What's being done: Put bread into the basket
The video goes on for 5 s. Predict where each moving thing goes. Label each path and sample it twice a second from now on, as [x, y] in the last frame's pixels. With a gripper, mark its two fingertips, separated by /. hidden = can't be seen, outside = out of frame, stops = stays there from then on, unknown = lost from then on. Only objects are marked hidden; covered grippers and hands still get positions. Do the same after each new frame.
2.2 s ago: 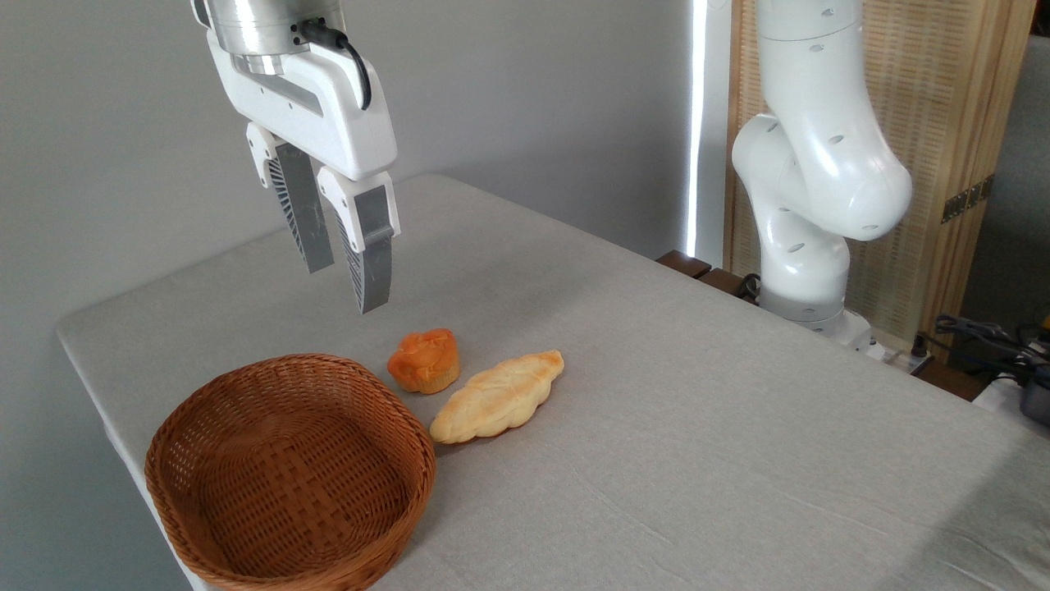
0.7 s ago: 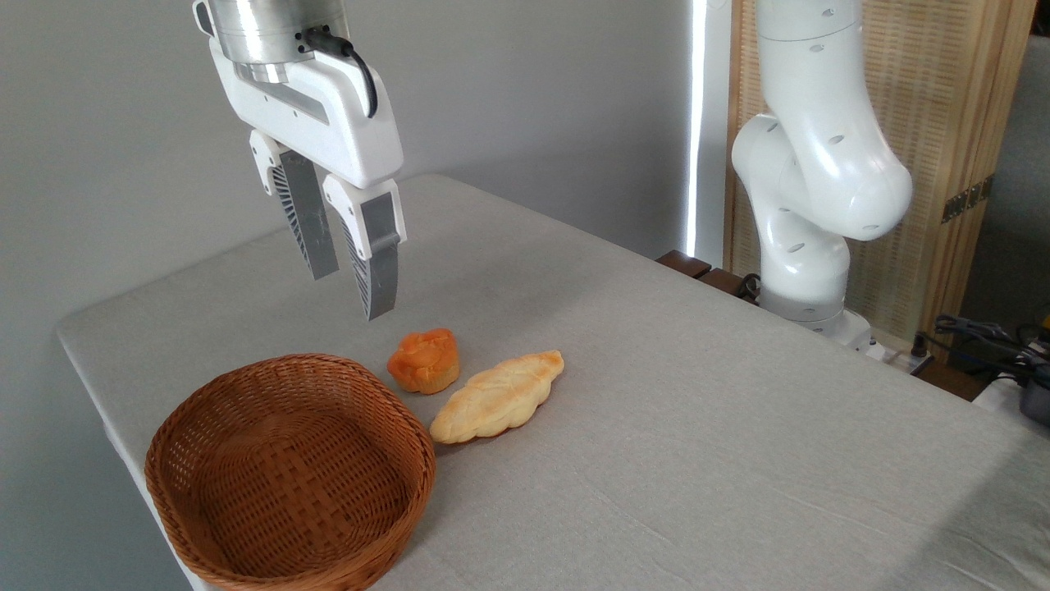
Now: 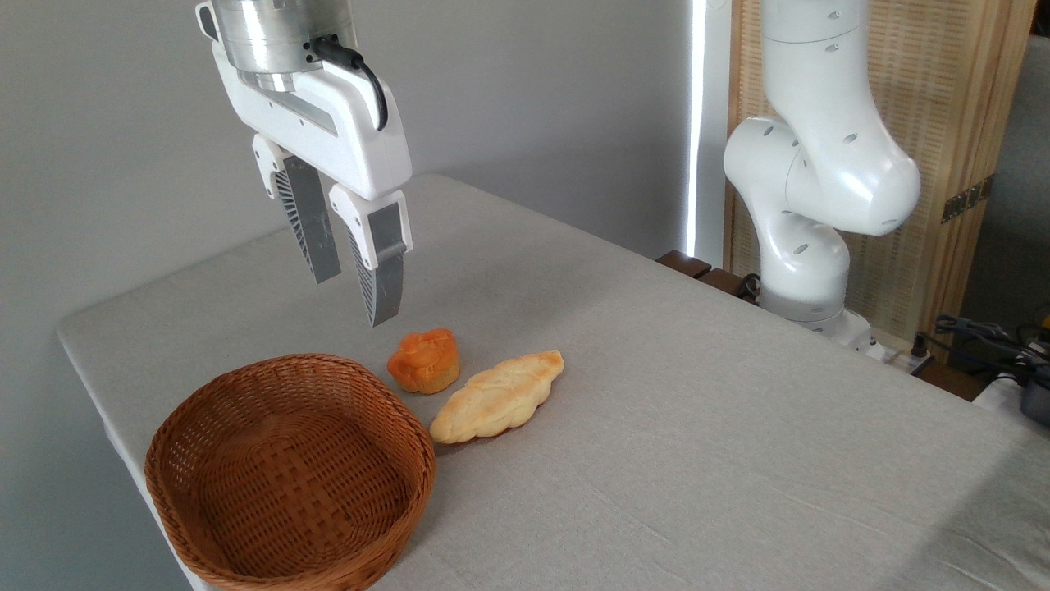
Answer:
round orange bread roll: [423, 361] [423, 361] [423, 361] [423, 361] [423, 361] [423, 361] [423, 361] [421, 357] [419, 352] [417, 346] [350, 332]
robot gripper: [328, 277]/[386, 322] [330, 279]/[387, 322] [367, 290]/[416, 329] [404, 300]/[445, 337] [403, 317]/[443, 350] [404, 331]/[444, 362] [409, 344]/[447, 374] [410, 343]/[444, 370] [410, 339]/[439, 362] [410, 335]/[435, 355] [344, 320]/[370, 344]

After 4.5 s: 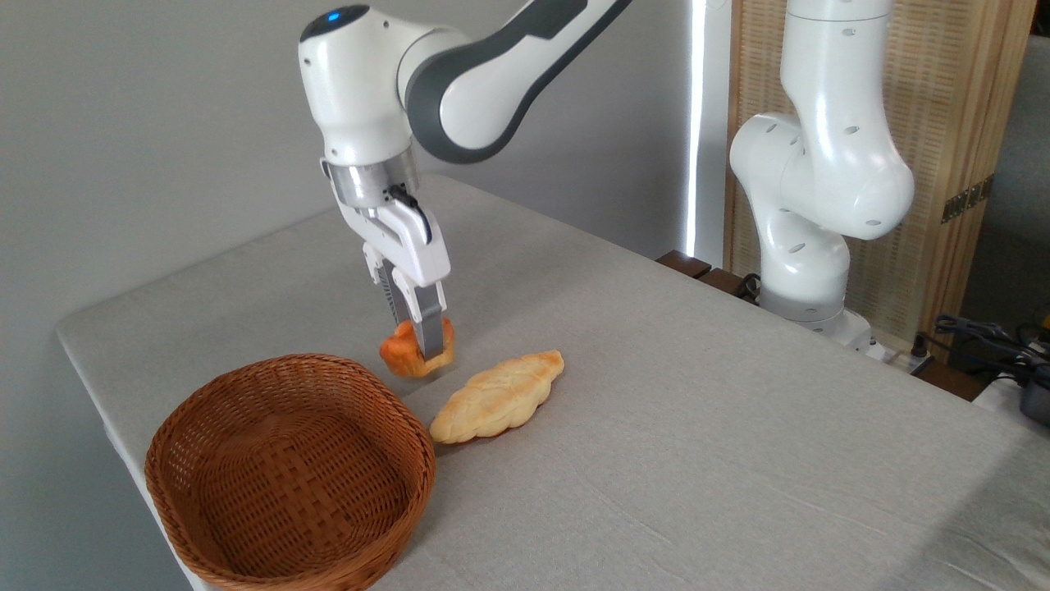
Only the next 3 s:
round orange bread roll: [417, 346] [350, 332] [289, 333] [263, 398] [277, 447] stops
robot gripper: [410, 335]/[435, 355] [344, 320]/[370, 344] [281, 318]/[312, 348] [244, 357]/[286, 400] [254, 350]/[299, 397] [321, 333]/[368, 372] [382, 310]/[435, 348]

